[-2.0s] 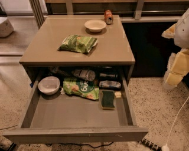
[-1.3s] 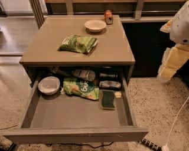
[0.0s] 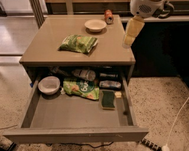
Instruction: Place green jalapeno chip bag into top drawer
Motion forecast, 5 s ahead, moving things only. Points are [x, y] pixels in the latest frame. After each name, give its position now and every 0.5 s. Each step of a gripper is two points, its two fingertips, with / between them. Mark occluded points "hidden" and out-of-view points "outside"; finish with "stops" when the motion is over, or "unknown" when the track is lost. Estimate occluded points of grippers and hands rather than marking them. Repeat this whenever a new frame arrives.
robot gripper with yellow fingers: [126, 47]/[132, 14] [117, 43]/[124, 13] [112, 42]/[119, 13] [109, 43]/[115, 15] [104, 41]/[108, 14] [95, 36]/[100, 11] [91, 35]/[95, 11] [81, 41]/[85, 17] [79, 43]/[82, 19] [76, 44]/[80, 21] [74, 44]/[79, 22]

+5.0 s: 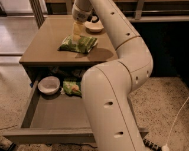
green jalapeno chip bag: [78, 44] [78, 44] [78, 44] [78, 44] [78, 44] [78, 43] [78, 42] [78, 41] [84, 38] [93, 34] [101, 29]
robot gripper with yellow fingers: [74, 44]/[79, 22] [72, 48]/[77, 27] [71, 50]/[76, 28] [74, 53]/[80, 32] [76, 55]/[82, 34] [76, 52]/[81, 38] [76, 49]/[79, 42] [76, 49]/[79, 43] [81, 45]/[84, 39] [89, 40]/[92, 34] [97, 36]/[100, 29]

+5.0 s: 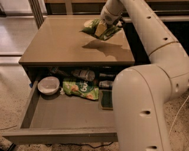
green jalapeno chip bag: [101, 29] [113, 21] [117, 22] [116, 28] [115, 34] [113, 42] [113, 47] [113, 54] [111, 61] [108, 68] [104, 76]
robot gripper with yellow fingers: [97, 36]/[100, 29] [107, 28]/[111, 22] [110, 29]/[113, 22] [109, 34]/[113, 28] [108, 41]/[112, 34] [107, 48]/[110, 41] [107, 54]/[110, 47] [107, 60]/[110, 52] [105, 66]/[108, 59] [102, 73]/[106, 66] [100, 81]/[103, 74]

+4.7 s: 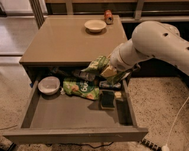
green jalapeno chip bag: [107, 70] [102, 79] [99, 86] [97, 90] [95, 94] [91, 101] [89, 107] [87, 111] [88, 111] [87, 112] [87, 114]
robot gripper with yellow fingers: [102, 75]/[105, 68] [99, 84]/[102, 77] [96, 90]/[99, 83] [94, 94]/[96, 88] [91, 99]/[94, 92] [89, 105]/[91, 99] [86, 111]/[89, 105] [85, 116]/[87, 109] [85, 116]/[88, 109] [86, 118]/[88, 107] [88, 125]/[89, 102]

